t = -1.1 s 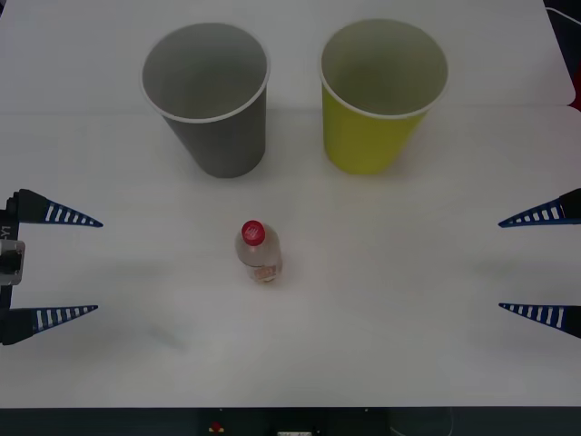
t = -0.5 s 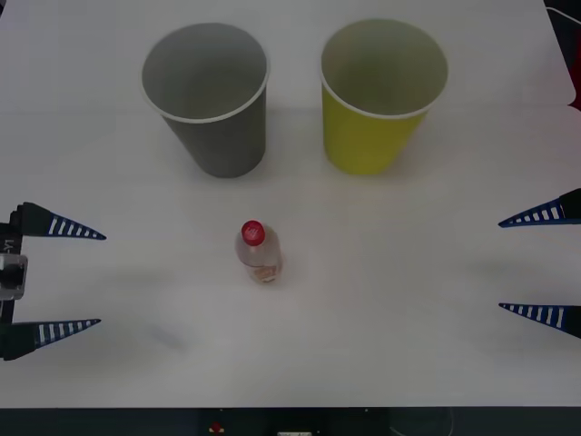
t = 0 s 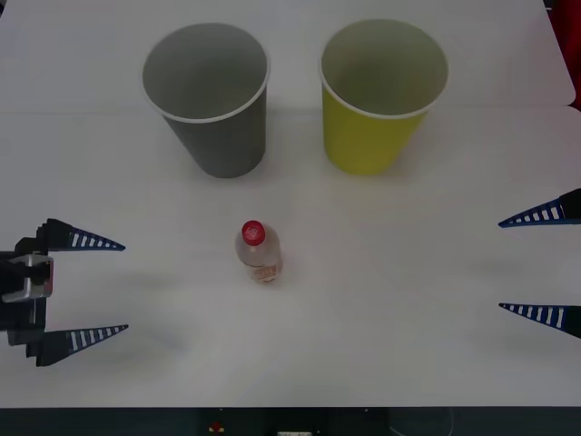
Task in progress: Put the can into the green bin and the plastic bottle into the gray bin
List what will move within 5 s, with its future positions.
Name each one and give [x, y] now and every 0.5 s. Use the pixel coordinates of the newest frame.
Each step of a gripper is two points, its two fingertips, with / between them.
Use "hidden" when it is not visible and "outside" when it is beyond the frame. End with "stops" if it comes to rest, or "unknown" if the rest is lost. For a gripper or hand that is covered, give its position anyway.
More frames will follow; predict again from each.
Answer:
plastic bottle with red cap: [260, 253] [260, 253] [260, 253] [260, 253] [260, 252] [260, 249] [260, 246] [246, 245] [199, 235] [144, 200] [101, 144]
robot's left gripper: [125, 323]/[124, 251] [162, 318]/[153, 253] [205, 294]/[186, 238] [239, 277]/[217, 226] [270, 264]/[245, 217] [281, 262]/[255, 216] [276, 249]/[269, 236] [264, 251]/[261, 244] [211, 246]/[208, 238] [155, 221]/[152, 212] [116, 167]/[112, 158]

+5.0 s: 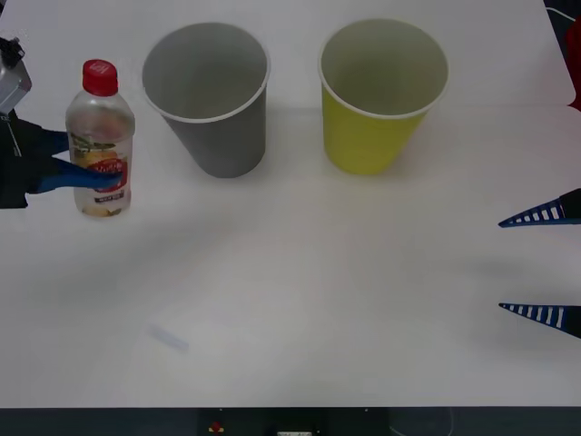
plastic bottle with red cap: [101, 144] [98, 73] [150, 23] [180, 36] [204, 73] [217, 98] [208, 99] stops
robot's left gripper: [116, 167]/[112, 158] [112, 93]/[106, 86] [165, 37]/[159, 31] [193, 35]/[187, 30] [206, 49]/[182, 26] [207, 61]/[173, 26] [158, 97]/[138, 53] [116, 190]/[105, 131] [118, 258]/[110, 190] [123, 289]/[120, 218] [118, 298]/[118, 226]

